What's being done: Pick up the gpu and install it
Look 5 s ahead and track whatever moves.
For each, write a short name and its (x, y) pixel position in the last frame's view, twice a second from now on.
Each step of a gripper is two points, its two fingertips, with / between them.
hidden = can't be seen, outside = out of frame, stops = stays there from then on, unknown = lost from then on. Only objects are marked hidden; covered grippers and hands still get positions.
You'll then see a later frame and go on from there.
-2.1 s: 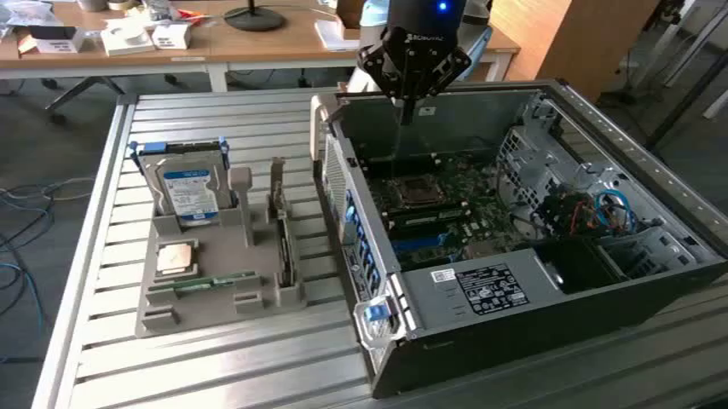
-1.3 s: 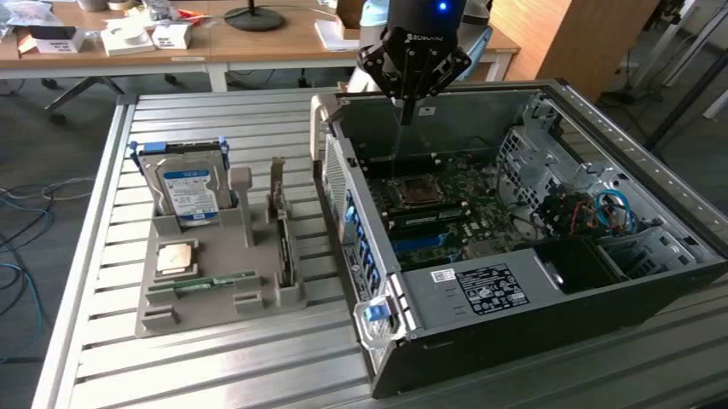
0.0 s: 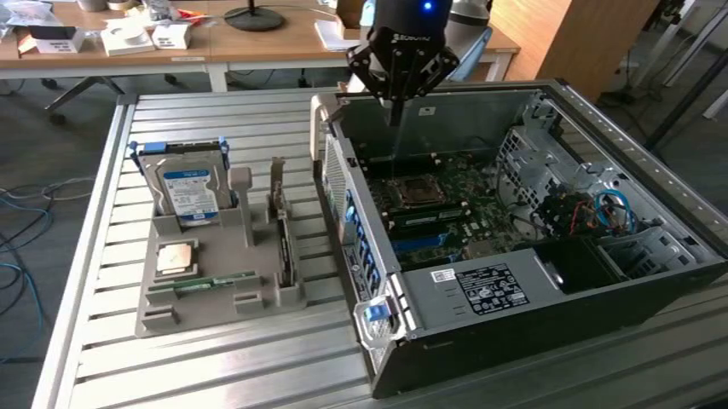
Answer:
black two-finger gripper: (391, 124)/(397, 124) (384, 125)/(390, 125) (378, 125)/(384, 125) (373, 126)/(378, 126) (367, 126)/(373, 126) (358, 127)/(364, 127) (349, 128)/(355, 128) (339, 129)/(345, 129) (329, 131)/(335, 131) (321, 131)/(326, 131) (311, 132)/(317, 132)

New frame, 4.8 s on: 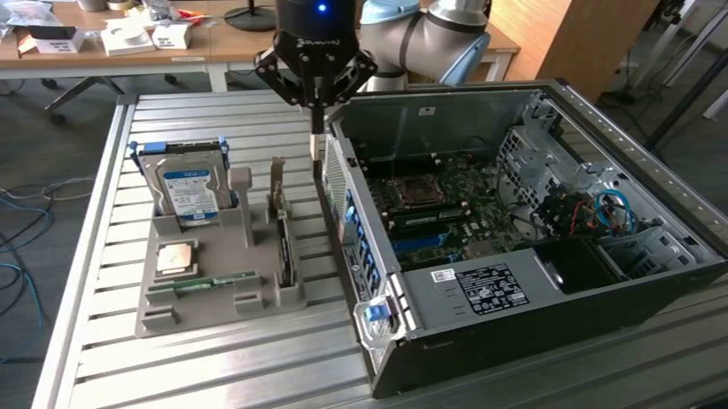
black two-finger gripper: (315, 132)/(321, 132) (305, 133)/(310, 133) (294, 135)/(300, 135) (284, 136)/(290, 136) (276, 137)/(282, 137) (272, 137)/(278, 137) (272, 137)/(278, 137) (272, 140)/(278, 140) (273, 144)/(279, 144) (273, 147)/(280, 147) (274, 150)/(280, 150)

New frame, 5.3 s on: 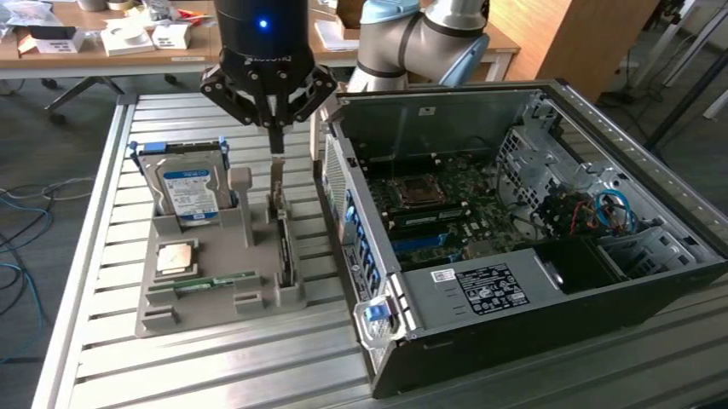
black two-finger gripper: (274, 152)/(281, 152) (274, 155)/(281, 155) (275, 158)/(282, 158) (275, 160)/(282, 160) (274, 163)/(281, 163) (271, 164)/(278, 164) (271, 164)/(278, 164) (270, 164)/(278, 164) (264, 164)/(284, 163) (257, 165)/(291, 162) (257, 165)/(291, 162)

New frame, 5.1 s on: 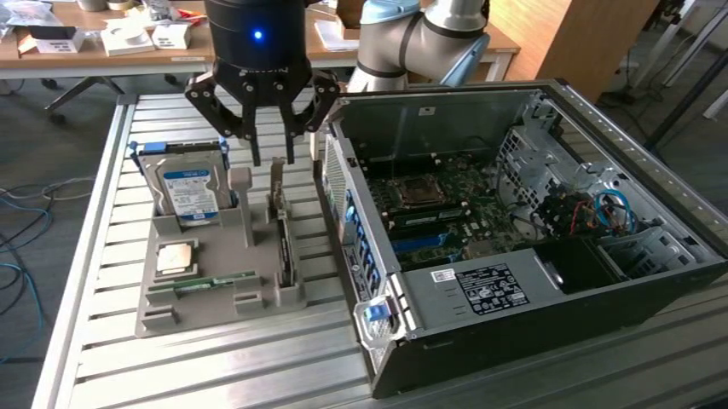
black two-finger gripper: (257, 165)/(291, 162) (258, 168)/(291, 166) (258, 172)/(291, 170) (259, 177)/(291, 175) (259, 182)/(291, 180) (259, 187)/(291, 185) (260, 193)/(291, 190) (261, 197)/(291, 195) (261, 199)/(292, 197) stops

